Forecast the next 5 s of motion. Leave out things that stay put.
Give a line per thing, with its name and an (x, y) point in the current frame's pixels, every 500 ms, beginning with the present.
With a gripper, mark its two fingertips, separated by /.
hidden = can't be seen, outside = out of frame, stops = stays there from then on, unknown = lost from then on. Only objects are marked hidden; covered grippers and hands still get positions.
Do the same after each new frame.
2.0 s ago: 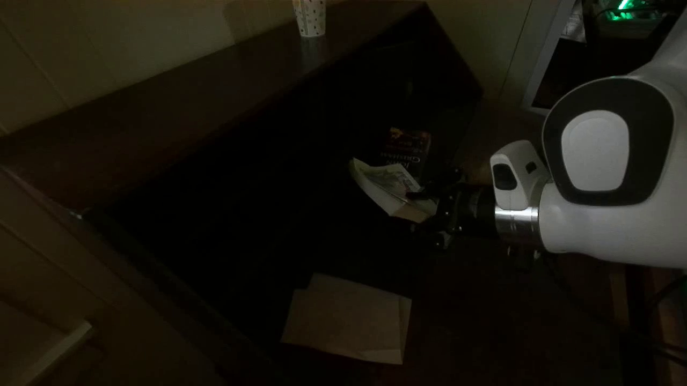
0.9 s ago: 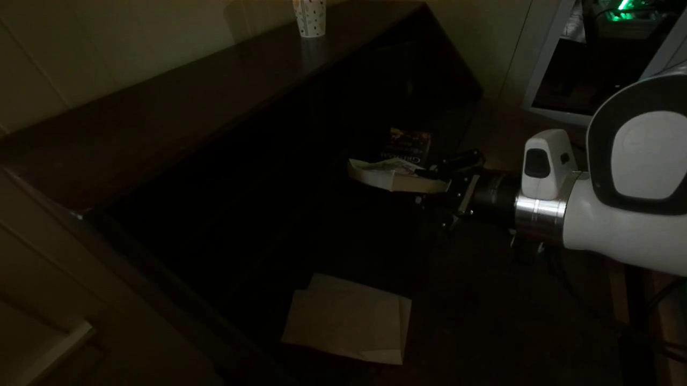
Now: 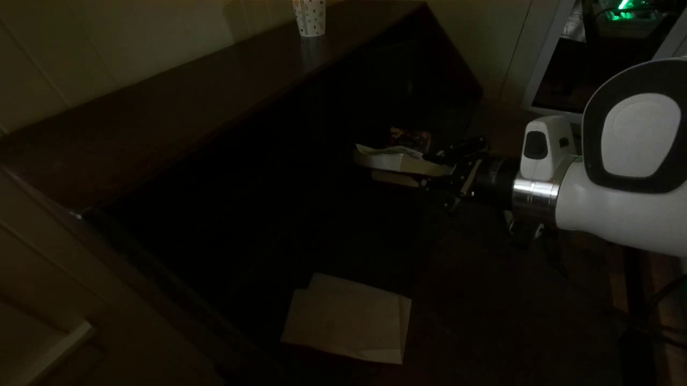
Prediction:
gripper: (423, 161)/(414, 177) (436, 166)/(427, 182) (454, 160)/(448, 176) (451, 145)/(441, 173) (444, 152)/(434, 188) (440, 151)/(433, 186) (446, 154)/(439, 190) (447, 155)/(440, 191) (439, 154)/(431, 191) (434, 155)/(425, 194) (429, 157)/(424, 197)

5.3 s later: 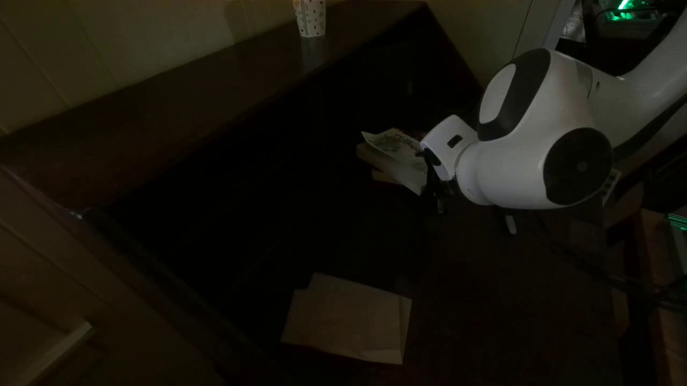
white paperback book: (403, 160) (401, 159) (399, 159) (398, 158) (396, 155) (393, 150) (389, 149) (385, 150) (381, 132) (372, 117) (370, 113)
gripper: (418, 157)/(415, 197) (415, 154)/(414, 194) (413, 151)/(411, 190) (412, 150)/(410, 189) (411, 160)/(410, 183) (409, 159)/(408, 174) (407, 160)/(406, 171) (407, 159)/(404, 169) (405, 141)/(401, 152) (394, 129)/(388, 139) (386, 120)/(381, 130)

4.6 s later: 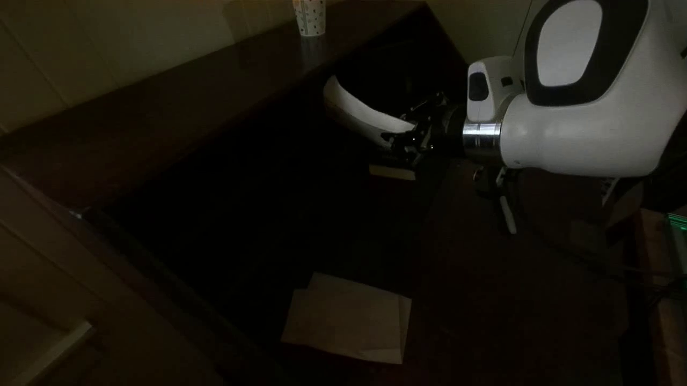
white paperback book: (370, 114) (370, 113) (370, 113) (373, 117) (376, 112) (383, 97) (390, 99) (411, 96) (414, 96) (414, 96) (407, 98)
gripper: (389, 126)/(384, 137) (386, 120)/(381, 130) (389, 120)/(383, 130) (394, 120)/(387, 129) (396, 108)/(389, 115) (406, 87)/(399, 93) (410, 86)/(404, 92) (432, 84)/(427, 90) (437, 84)/(433, 90) (433, 84)/(429, 90) (427, 86)/(423, 92)

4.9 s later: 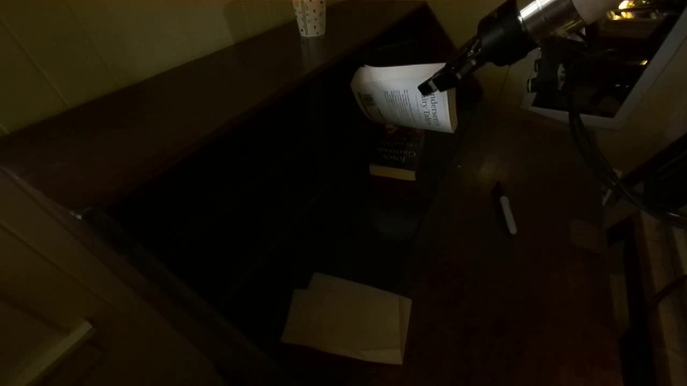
white paperback book: (407, 96) (407, 101) (389, 110) (374, 112) (360, 114) (350, 116) (349, 118) (346, 113) (341, 112) (333, 114) (325, 114)
gripper: (427, 84)/(422, 90) (426, 89)/(422, 95) (406, 100)/(402, 106) (380, 96)/(376, 101) (365, 98)/(361, 103) (360, 107)/(356, 112) (360, 109)/(356, 113) (359, 106)/(356, 111) (355, 101)/(351, 105) (345, 104)/(340, 107) (335, 103)/(330, 105)

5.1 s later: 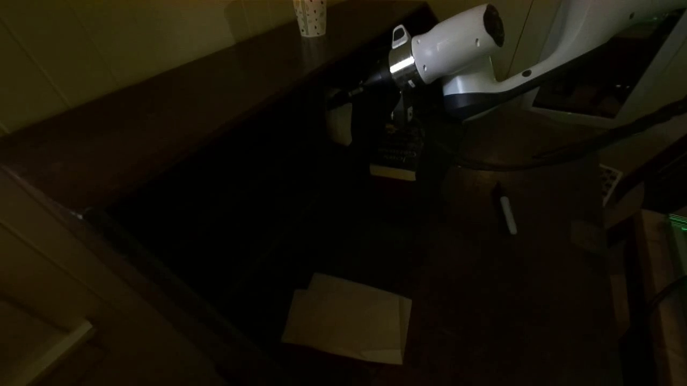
white paperback book: (323, 114) (321, 115) (321, 115) (322, 112) (324, 110) (329, 111) (337, 113) (340, 131) (339, 148) stops
gripper: (333, 103)/(328, 105) (330, 104)/(325, 107) (330, 104)/(325, 106) (331, 100)/(326, 101) (337, 99)/(331, 101) (343, 97)/(337, 99) (351, 93)/(344, 96) (357, 89)/(339, 97) (363, 81)/(338, 92) (397, 71)/(370, 83) (406, 73)/(380, 85)

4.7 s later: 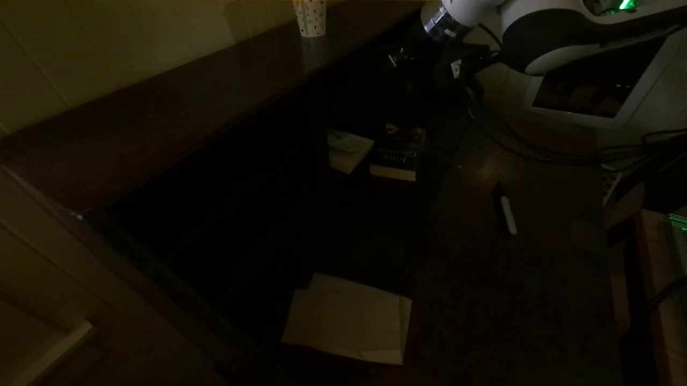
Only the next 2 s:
gripper: (403, 72)/(377, 84) (406, 74)/(383, 86) (413, 80)/(394, 94) (423, 85)/(407, 102) (434, 79)/(420, 99)

